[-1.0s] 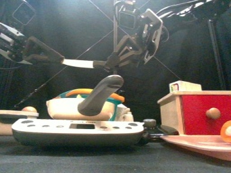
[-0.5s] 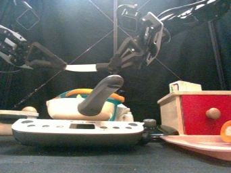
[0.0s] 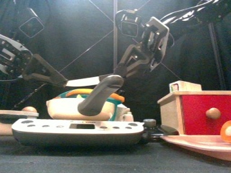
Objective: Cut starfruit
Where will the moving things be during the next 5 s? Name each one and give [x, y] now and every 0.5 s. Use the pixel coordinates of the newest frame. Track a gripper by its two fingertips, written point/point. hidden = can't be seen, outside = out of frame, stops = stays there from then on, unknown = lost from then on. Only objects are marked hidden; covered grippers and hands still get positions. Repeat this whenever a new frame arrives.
toy knife with white blade and dark handle: [93, 81] [92, 90] [90, 94] [89, 96] [89, 99] [90, 101] hidden hidden hidden hidden hidden
cream toy pan with gray handle: [86, 103] [86, 103] [86, 103] [86, 103] [86, 103] [86, 103] [88, 103] [90, 102] [92, 103] [92, 104] [90, 97]
yellow-green toy starfruit: [79, 103] [79, 103] [79, 103] [79, 103] [79, 103] [80, 103] [82, 103] [84, 103] [85, 104] [85, 104] hidden
robot's left gripper: [66, 80]/[63, 79] [64, 89]/[61, 88] [62, 91]/[60, 90] [62, 91]/[59, 90] [60, 96]/[57, 95] [61, 98]/[58, 97] [62, 102]/[59, 101] [62, 107]/[58, 107] [63, 111]/[60, 111] [63, 115]/[59, 115] [63, 117]/[60, 117]
robot's right gripper: [117, 68]/[117, 73] [117, 81]/[117, 85] [116, 84]/[116, 87] [115, 87]/[115, 91] [115, 91]/[115, 94] [118, 94]/[118, 96] [117, 93]/[118, 96] [118, 94]/[119, 96] [119, 96]/[120, 98] [118, 97]/[119, 99] [119, 94]/[120, 96]

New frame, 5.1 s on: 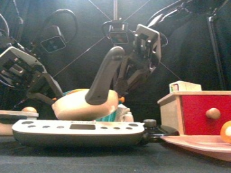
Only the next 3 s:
cream toy pan with gray handle: [90, 95] [90, 93] [95, 99] [95, 103] [91, 103] [87, 103] [82, 104]
robot's left gripper: [63, 118]/[59, 118] [63, 118]/[61, 118] [66, 119]/[63, 118] [68, 118]/[65, 117] [68, 119]/[65, 119] [71, 120]/[68, 119] [64, 106]/[61, 105]
robot's right gripper: [118, 89]/[119, 92] [118, 86]/[120, 89] [121, 93]/[122, 95] [120, 101]/[122, 102] [119, 99]/[120, 101] [118, 100]/[120, 102] [118, 95]/[119, 97]

